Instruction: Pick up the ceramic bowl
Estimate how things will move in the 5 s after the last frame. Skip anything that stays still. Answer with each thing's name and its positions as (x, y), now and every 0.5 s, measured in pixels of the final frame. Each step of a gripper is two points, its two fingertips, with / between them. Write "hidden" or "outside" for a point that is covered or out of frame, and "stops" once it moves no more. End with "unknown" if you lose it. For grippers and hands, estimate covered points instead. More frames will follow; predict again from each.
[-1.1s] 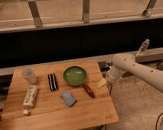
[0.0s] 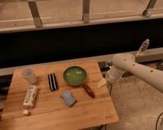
robot's right gripper: (98, 89)/(112, 87) (98, 89)/(112, 88) (98, 89)/(112, 88) (97, 86)/(110, 84) (93, 83)/(106, 81) (93, 84)/(106, 81) (82, 81)/(95, 78) (80, 81)/(92, 77) (79, 83)/(91, 79) (77, 80)/(89, 77) (78, 82)/(85, 80)

